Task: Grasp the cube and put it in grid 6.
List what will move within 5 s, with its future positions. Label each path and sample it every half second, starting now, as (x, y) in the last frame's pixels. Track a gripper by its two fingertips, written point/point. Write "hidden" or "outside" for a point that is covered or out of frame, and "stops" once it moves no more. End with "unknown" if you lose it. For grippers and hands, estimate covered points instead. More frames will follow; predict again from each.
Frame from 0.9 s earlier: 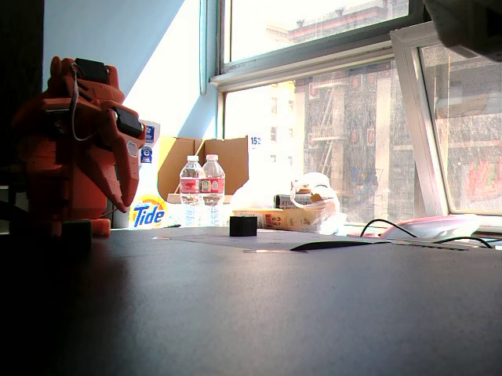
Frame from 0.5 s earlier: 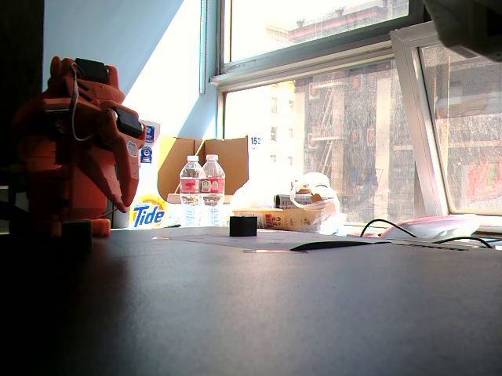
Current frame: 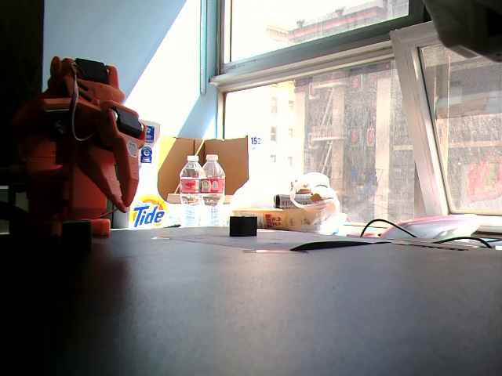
dark green cube: (77, 236) (77, 236) (77, 236) (77, 236) (77, 236) (77, 233) (166, 89) (214, 195) (221, 226) (241, 230) (245, 231)
orange robot gripper: (125, 211)/(128, 206) (125, 211)/(129, 206) (117, 167)/(144, 144) (74, 190)/(96, 174) (70, 233)/(87, 237) (72, 244)/(78, 245) (155, 102)/(181, 93) (204, 207)/(231, 204) (210, 238)/(238, 235) (240, 185)/(299, 146) (162, 156)/(199, 120)

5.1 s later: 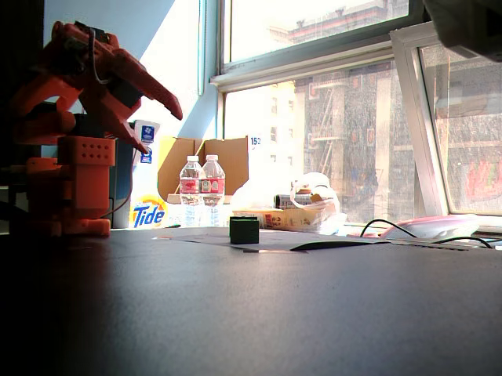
orange robot gripper: (147, 154)/(180, 119) (131, 216)/(136, 209) (129, 220)/(133, 215) stops

